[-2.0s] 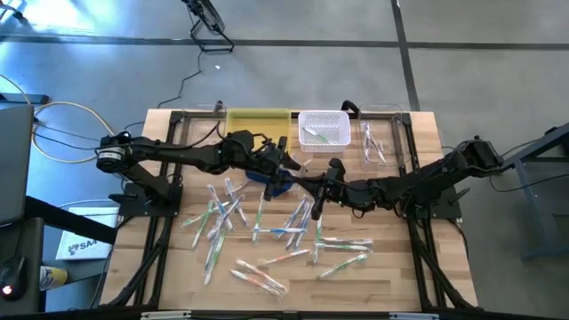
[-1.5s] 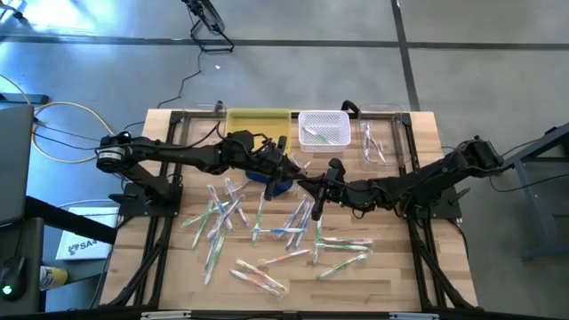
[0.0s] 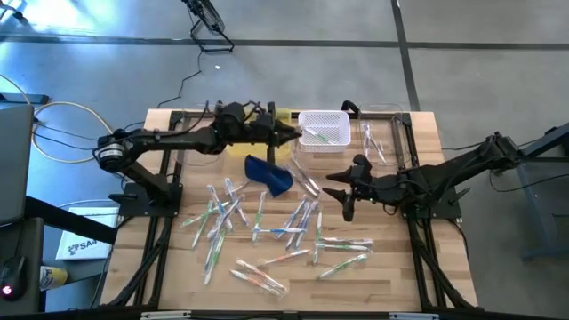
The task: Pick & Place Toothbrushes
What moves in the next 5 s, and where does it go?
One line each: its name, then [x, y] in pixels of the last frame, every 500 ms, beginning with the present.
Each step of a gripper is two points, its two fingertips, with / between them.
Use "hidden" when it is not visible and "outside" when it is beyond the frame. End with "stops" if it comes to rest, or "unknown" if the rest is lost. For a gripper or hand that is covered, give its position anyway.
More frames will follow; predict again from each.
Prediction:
wrapped orange toothbrush: [298, 136] [262, 117] [213, 117] [199, 127] [198, 131] [201, 137] [202, 138] [205, 141] stops
robot's left gripper: [302, 132]/[302, 133] [263, 112]/[263, 113] [217, 114]/[218, 115] [207, 114]/[208, 115] [210, 119]/[211, 120] [211, 126]/[211, 127] stops

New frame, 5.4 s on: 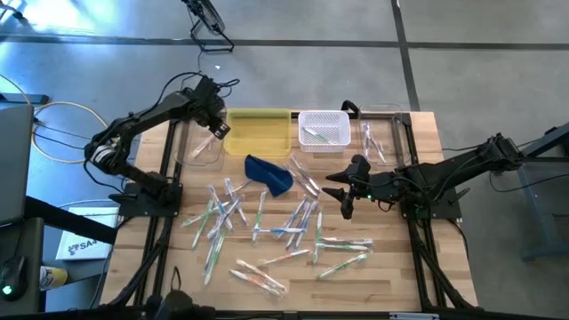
robot's left gripper: [215, 120]/[219, 125] [229, 110]/[233, 118] [252, 126]/[253, 136] [252, 152]/[251, 162] [232, 151]/[231, 162] [241, 159]/[241, 170] stops
robot's right gripper: [323, 188]/[326, 178] [323, 188]/[326, 178] [323, 188]/[326, 178] [322, 185]/[326, 176] [317, 186]/[321, 176] [317, 186]/[321, 176] [315, 182]/[318, 172] [318, 181]/[323, 172] [311, 183]/[315, 177] [302, 186]/[306, 181] [305, 179]/[310, 175]

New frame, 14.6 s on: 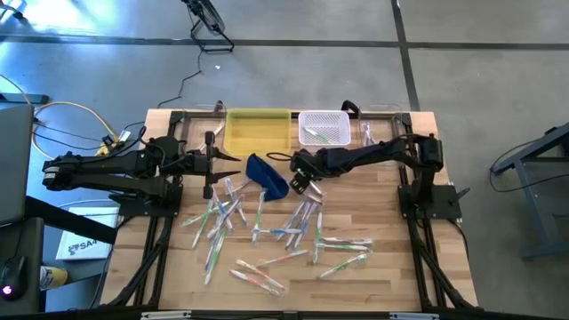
wrapped gray toothbrush: [306, 179] [306, 179] [306, 179] [313, 169] [319, 160] [332, 148] [354, 131] [371, 119] [373, 125] [372, 135] [370, 141]
robot's right gripper: [299, 177]/[308, 169] [303, 181]/[311, 172] [306, 182]/[311, 177] [309, 179]/[310, 179] [309, 167]/[309, 167] [334, 136]/[335, 135] [369, 119]/[369, 119] [374, 128]/[374, 128] [375, 133]/[375, 133] [369, 135]/[377, 135] [366, 126]/[374, 126]

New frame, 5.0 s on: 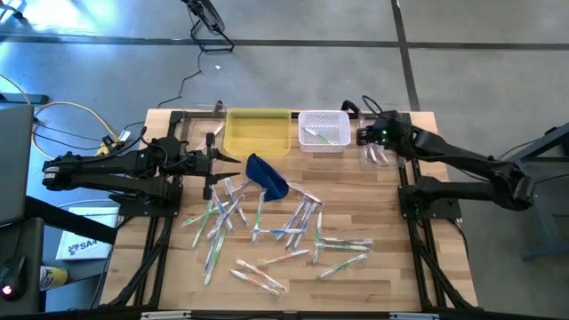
robot's right gripper: [366, 126]/[374, 126] [360, 123]/[364, 123] [347, 134]/[348, 133] [336, 154]/[337, 152] [321, 164]/[322, 162] [307, 173]/[307, 171] [306, 174]/[306, 172] [303, 170]/[303, 169] [301, 180]/[301, 180] [305, 186]/[305, 186] [302, 182]/[302, 182]

